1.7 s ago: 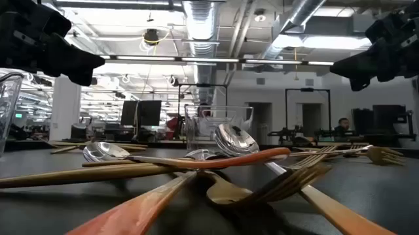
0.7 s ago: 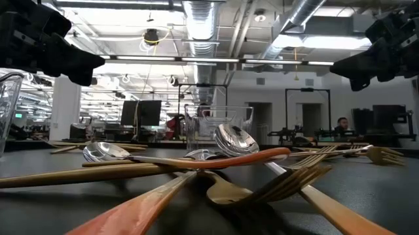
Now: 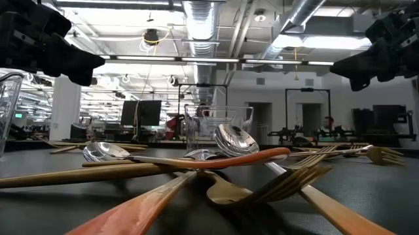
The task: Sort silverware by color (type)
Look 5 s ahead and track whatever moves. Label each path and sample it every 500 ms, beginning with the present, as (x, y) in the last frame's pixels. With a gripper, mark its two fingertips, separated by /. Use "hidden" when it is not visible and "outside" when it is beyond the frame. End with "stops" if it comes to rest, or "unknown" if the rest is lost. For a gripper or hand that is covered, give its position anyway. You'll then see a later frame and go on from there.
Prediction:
orange-handled silver spoon: (342, 151) (342, 151) (342, 151) (342, 151) (342, 151) (342, 151) (342, 151) (342, 151) (347, 149) (354, 142) (349, 119)
gold fork: (331, 151) (331, 151) (331, 151) (331, 151) (331, 151) (331, 151) (331, 151) (331, 151) (332, 152) (335, 153) (340, 153)
gold fork: (370, 154) (370, 154) (370, 154) (370, 154) (370, 154) (370, 154) (370, 154) (370, 154) (369, 154) (368, 149) (365, 133)
orange-handled silver spoon: (331, 153) (331, 153) (331, 153) (331, 153) (331, 153) (331, 153) (331, 153) (331, 153) (333, 154) (344, 154) (372, 156)
left gripper: (104, 61)/(103, 63) (107, 60)/(106, 63) (111, 59)/(110, 62) (117, 57)/(116, 61) (118, 49)/(118, 53) (130, 42)/(130, 48) (135, 55)/(135, 59) (141, 67)/(141, 71) (144, 69)/(143, 72) (144, 65)/(144, 68) (145, 64)/(144, 67)
right gripper: (331, 67)/(331, 70) (327, 66)/(328, 70) (325, 58)/(326, 62) (325, 40)/(325, 45) (323, 63)/(322, 70) (315, 51)/(314, 56) (323, 91)/(326, 95) (332, 132)/(337, 134) (336, 147)/(342, 148) (339, 140)/(344, 141) (342, 121)/(347, 121)

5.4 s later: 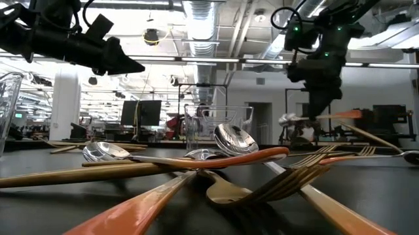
orange-handled silver spoon: (321, 117) (271, 89) (229, 90) (219, 129) (216, 146) stops
gold fork: (371, 136) (371, 136) (371, 136) (371, 136) (371, 136) (371, 136) (371, 136) (371, 136) (371, 136) (367, 136) (361, 136)
left gripper: (144, 67)/(143, 70) (142, 75)/(141, 78) (138, 86)/(136, 90) (132, 100)/(129, 104) (129, 113)/(125, 117) (129, 124)/(125, 127) (145, 113)/(141, 116) (163, 97)/(160, 100) (166, 96)/(163, 99) (160, 99)/(157, 103) (156, 99)/(153, 103)
right gripper: (310, 118)/(314, 119) (257, 82)/(260, 84) (225, 82)/(227, 85) (215, 85)/(219, 92) (215, 74)/(220, 81) (221, 78)/(224, 84) (261, 78)/(264, 83) (313, 87)/(318, 90) (349, 114)/(353, 115) (352, 141)/(358, 143) (344, 153)/(351, 154)

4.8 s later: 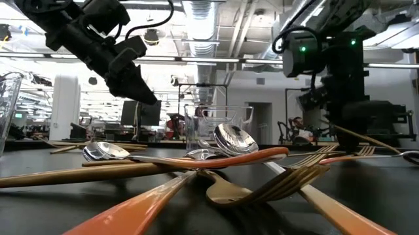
gold fork: (340, 153) (348, 153) (309, 124) (252, 74) (215, 46) (197, 48) (163, 45) (56, 33) (13, 13) hidden hidden
left gripper: (157, 101)/(153, 104) (155, 97)/(152, 101) (156, 96)/(152, 101) (182, 51)/(181, 62) (208, 23)/(208, 34) (208, 30)/(207, 35) (171, 49)/(169, 53) (51, 43)/(53, 49) (4, 19)/(5, 25) (0, 23)/(0, 38) (52, 44)/(50, 51)
right gripper: (344, 152)/(352, 154) (343, 153)/(350, 154) (305, 125)/(310, 126) (248, 72)/(251, 76) (210, 41)/(211, 46) (205, 41)/(207, 48) (207, 40)/(212, 48) (210, 47)/(215, 55) (212, 53)/(217, 61) (213, 57)/(218, 65) (239, 82)/(244, 90)

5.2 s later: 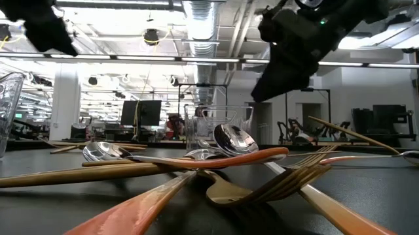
gold fork: (357, 135) (357, 135) (357, 135) (357, 135) (356, 136) (356, 137) (327, 122) (298, 108) (300, 124) (310, 148) (314, 157)
orange-handled silver spoon: (373, 158) (373, 158) (373, 158) (373, 158) (373, 158) (373, 158) (372, 156) (370, 156) (364, 156) (356, 156) (354, 156)
left gripper: (78, 52)/(75, 55) (106, 55)/(103, 59) (134, 58)/(132, 62) (146, 63)/(144, 68) (148, 63)/(147, 69) (151, 56)/(150, 65) (152, 53)/(151, 63) (152, 52)/(151, 63) (152, 56)/(151, 67) (151, 61)/(150, 71) (151, 62)/(150, 72)
right gripper: (251, 95)/(257, 102) (286, 108)/(292, 113) (320, 121)/(327, 124) (345, 131)/(355, 132) (347, 135)/(358, 136) (344, 139)/(351, 140) (311, 118)/(315, 120) (282, 102)/(285, 105) (272, 103)/(283, 108) (266, 109)/(286, 113) (267, 131)/(289, 146)

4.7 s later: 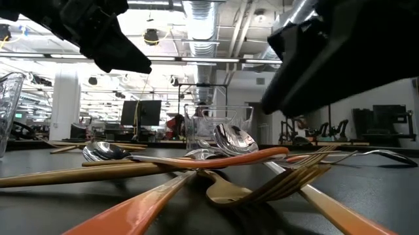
orange-handled silver spoon: (185, 159) (184, 161) (181, 163) (179, 164) (179, 164) (180, 162) (188, 146) (196, 151) (180, 168) (156, 178) (156, 178)
orange-handled silver spoon: (154, 199) (154, 199) (154, 199) (154, 199) (154, 199) (155, 199) (165, 198) (195, 183) (227, 170) (249, 164) (249, 164)
orange-handled silver spoon: (298, 184) (299, 184) (298, 184) (297, 184) (297, 184) (296, 184) (298, 175) (287, 167) (282, 161) (287, 157) (287, 157)
gold fork: (160, 168) (159, 169) (156, 170) (155, 170) (155, 170) (153, 169) (169, 158) (261, 124) hidden hidden hidden
gold fork: (252, 186) (252, 186) (252, 186) (252, 186) (252, 186) (252, 186) (258, 183) (287, 177) (306, 173) stops
gold fork: (209, 161) (208, 161) (207, 161) (206, 161) (206, 161) (202, 161) (208, 161) (242, 159) (270, 159) (282, 159) (282, 159)
left gripper: (151, 63)/(150, 72) (151, 62)/(150, 72) (151, 63)/(149, 73) (150, 64)/(148, 75) (149, 65)/(148, 76) (149, 65)/(148, 76) (149, 65)/(148, 76) (149, 66)/(148, 76) (148, 68)/(147, 78) (148, 72)/(146, 80) (152, 73)/(149, 81)
right gripper: (264, 111)/(287, 116) (269, 144)/(291, 166) (264, 139)/(276, 151) (267, 140)/(283, 151) (261, 148)/(284, 163) (255, 152)/(272, 162) (271, 143)/(281, 148) (334, 94)/(342, 97) outside outside outside

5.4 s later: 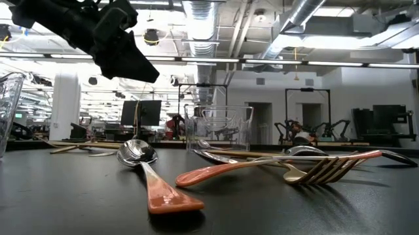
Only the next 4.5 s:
left gripper: (159, 74)/(154, 82) (159, 73)/(154, 82) (157, 76)/(153, 83) (155, 79)/(151, 86) (148, 84)/(145, 90) (137, 88)/(135, 92) (130, 83)/(128, 89) (134, 96)/(131, 101) (146, 99)/(142, 105) (151, 99)/(148, 105)
right gripper: outside outside outside (314, 63)/(317, 66) (270, 79)/(275, 82) (249, 84)/(255, 90) (240, 96)/(247, 103) (256, 115)/(262, 121) (269, 130)/(280, 135) (279, 145)/(292, 151)

